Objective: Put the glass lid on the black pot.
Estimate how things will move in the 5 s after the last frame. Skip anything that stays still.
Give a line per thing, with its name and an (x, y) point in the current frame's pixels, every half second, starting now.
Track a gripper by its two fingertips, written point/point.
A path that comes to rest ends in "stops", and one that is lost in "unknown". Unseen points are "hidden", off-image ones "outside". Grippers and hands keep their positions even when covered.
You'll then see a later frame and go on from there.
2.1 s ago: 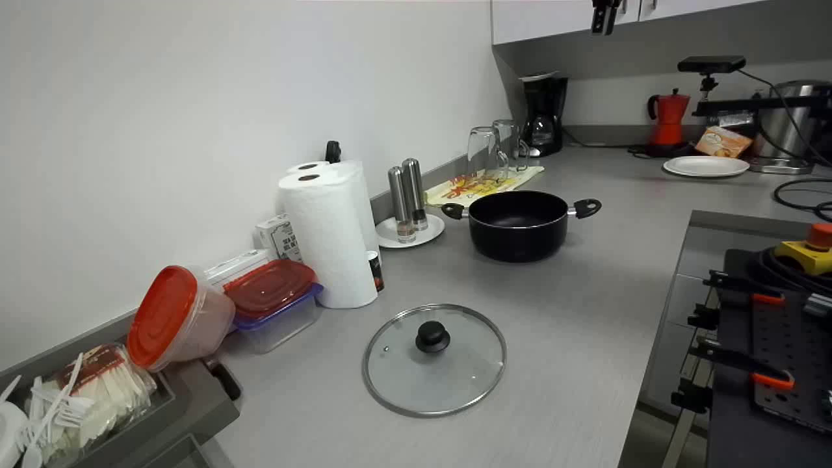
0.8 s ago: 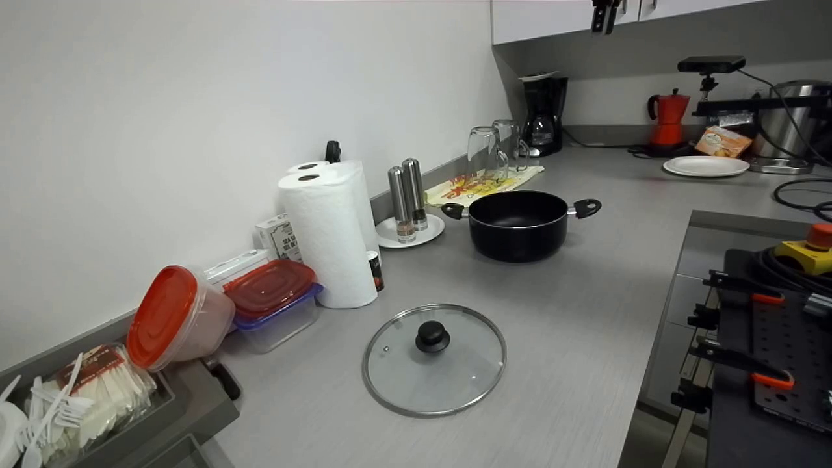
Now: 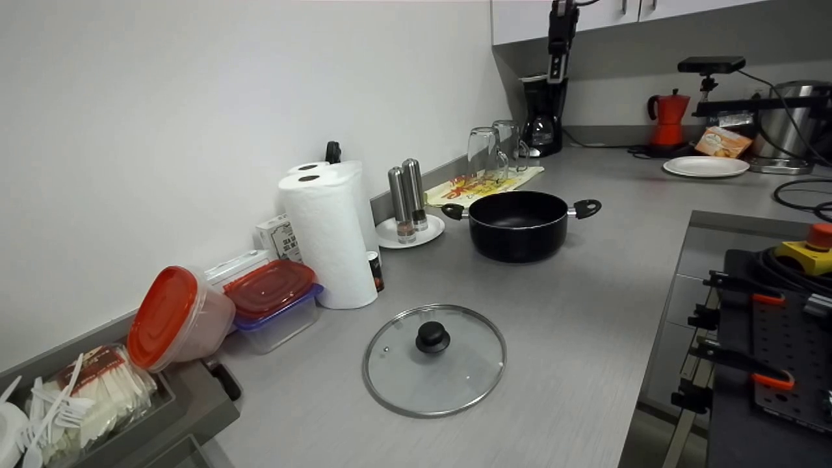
gripper: (559, 75)/(555, 82) (495, 146)/(494, 160) (433, 212)/(435, 234) (423, 287)/(432, 320) (419, 309)/(429, 343) (401, 306)/(411, 340) (405, 297)/(414, 329) (415, 291)/(424, 322) (421, 304)/(431, 334) (429, 314)/(439, 344) (431, 320)/(437, 337)

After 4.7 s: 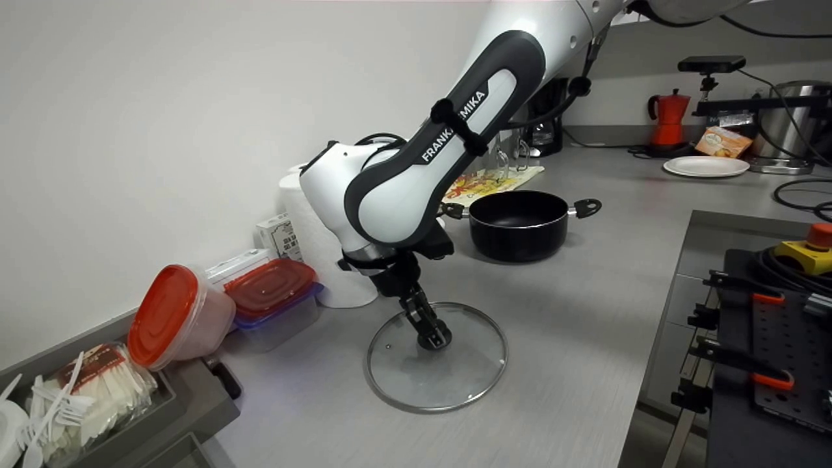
glass lid with black knob: (437, 356) (433, 350) (431, 319) (429, 286) (430, 252) (443, 220) (472, 197) (501, 174) (524, 166) (530, 176) (526, 187)
gripper: (432, 319)/(441, 343) (429, 318)/(435, 334) (427, 314)/(432, 330) (422, 269)/(428, 282) (426, 226)/(432, 237) (441, 193)/(444, 202) (474, 164)/(475, 172) (507, 152)/(505, 161) (528, 147)/(524, 155) (537, 160)/(531, 167) (531, 170)/(524, 176)

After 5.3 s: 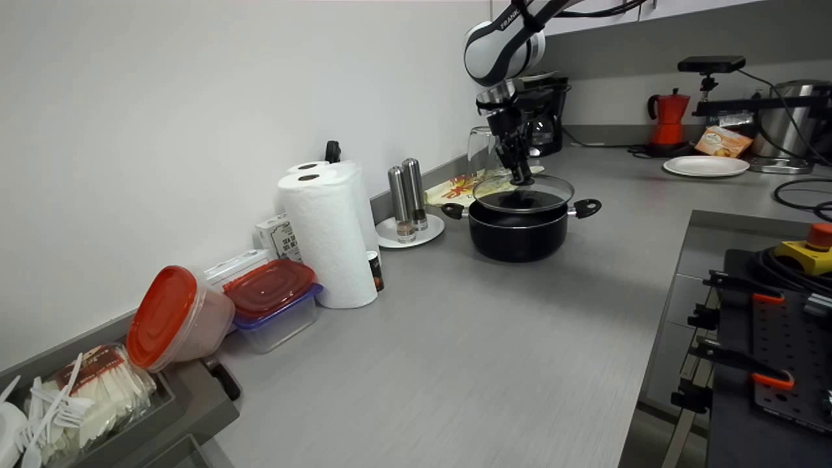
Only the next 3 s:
gripper: (529, 176)/(522, 182) (525, 181)/(519, 187) (523, 184)/(516, 191) (523, 187)/(516, 194) (524, 191)/(518, 197) stops

